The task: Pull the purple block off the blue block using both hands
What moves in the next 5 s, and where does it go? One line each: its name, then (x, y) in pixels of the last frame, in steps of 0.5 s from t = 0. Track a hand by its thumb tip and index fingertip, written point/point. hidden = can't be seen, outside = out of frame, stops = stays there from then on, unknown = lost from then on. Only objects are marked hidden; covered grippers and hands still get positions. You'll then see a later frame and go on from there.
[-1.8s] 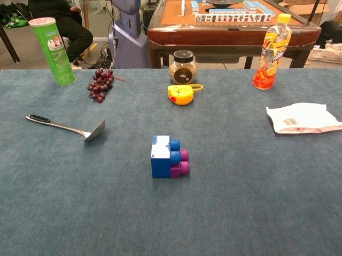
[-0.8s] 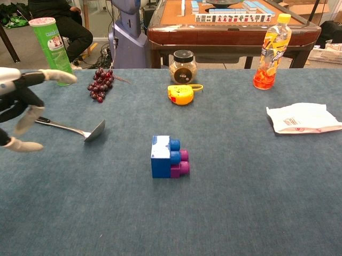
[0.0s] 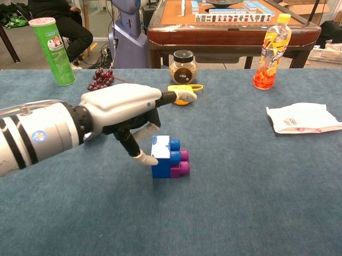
blue toy block: (164, 157) (164, 156) (163, 154) (162, 152) (161, 153) (156, 144) (147, 106) (138, 63) (131, 35) (127, 26) (126, 25)
purple toy block: (179, 164) (178, 164) (176, 163) (175, 163) (174, 162) (171, 152) (165, 110) (158, 62) (152, 32) (147, 22) (148, 20)
left robot hand: (157, 162)/(195, 98) (157, 163)/(190, 104) (151, 161)/(180, 107) (149, 164)/(173, 122) (151, 167)/(171, 134) (150, 157)/(163, 124) (146, 119)/(149, 86) (140, 76)/(133, 43) (134, 47)/(122, 16) (130, 37)/(116, 6) (130, 35)/(115, 4)
right robot hand: outside outside outside outside outside outside outside outside (241, 19)/(221, 0) (176, 26)/(158, 0) (160, 31)/(148, 0)

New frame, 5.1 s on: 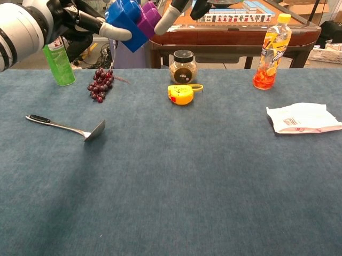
blue toy block: (127, 25) (131, 29) (130, 30) (129, 30) (129, 30) (130, 35) (127, 75) (123, 119) (119, 138) (117, 141) (117, 141)
purple toy block: (149, 20) (151, 26) (150, 27) (150, 27) (149, 26) (156, 23) (190, 41) (217, 77) (194, 109) (163, 123) (163, 123)
left robot hand: (130, 35)/(115, 4) (135, 41)/(120, 7) (133, 42)/(120, 8) (133, 42)/(120, 9) (133, 42)/(119, 9) (132, 47)/(119, 14) (125, 87)/(123, 54) (118, 131)/(127, 98) (96, 137)/(113, 95) (47, 110)/(63, 60) (0, 85)/(10, 36)
right robot hand: (158, 31)/(146, 0) (158, 30)/(144, 0) (155, 36)/(146, 4) (152, 40)/(146, 7) (150, 39)/(147, 11) (156, 36)/(154, 10) (193, 56)/(185, 30) (225, 92)/(209, 67) (252, 100)/(225, 69) (298, 83)/(273, 43) (341, 69)/(330, 31)

